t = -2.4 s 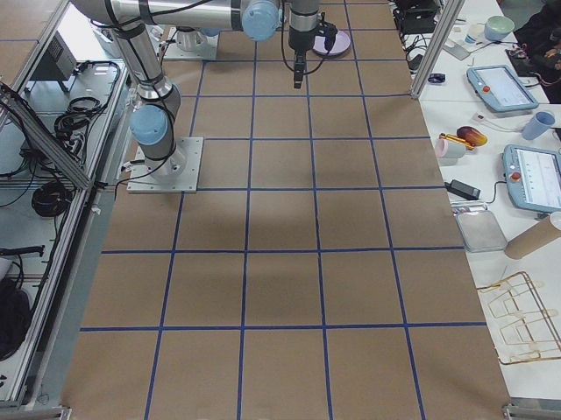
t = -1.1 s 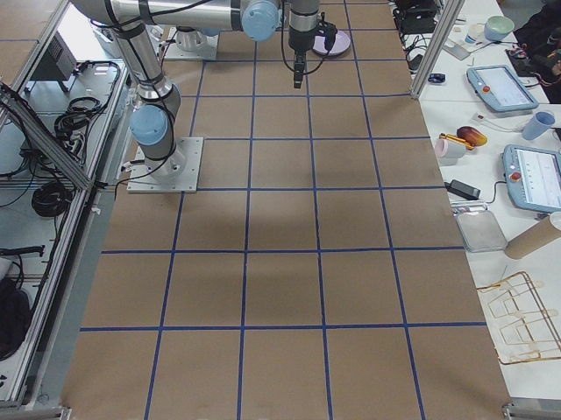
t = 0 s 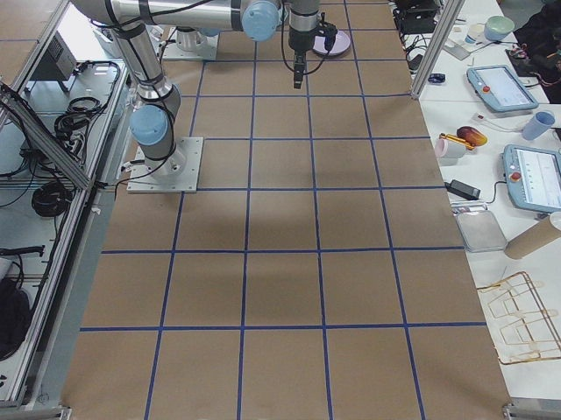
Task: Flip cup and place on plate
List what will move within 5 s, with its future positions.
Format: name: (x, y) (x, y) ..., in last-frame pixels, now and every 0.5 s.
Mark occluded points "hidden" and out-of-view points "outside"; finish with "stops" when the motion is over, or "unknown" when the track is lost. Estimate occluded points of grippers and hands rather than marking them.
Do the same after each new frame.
light blue cup: hidden hidden hidden hidden hidden hidden (334, 18) (335, 25) (334, 29) stops

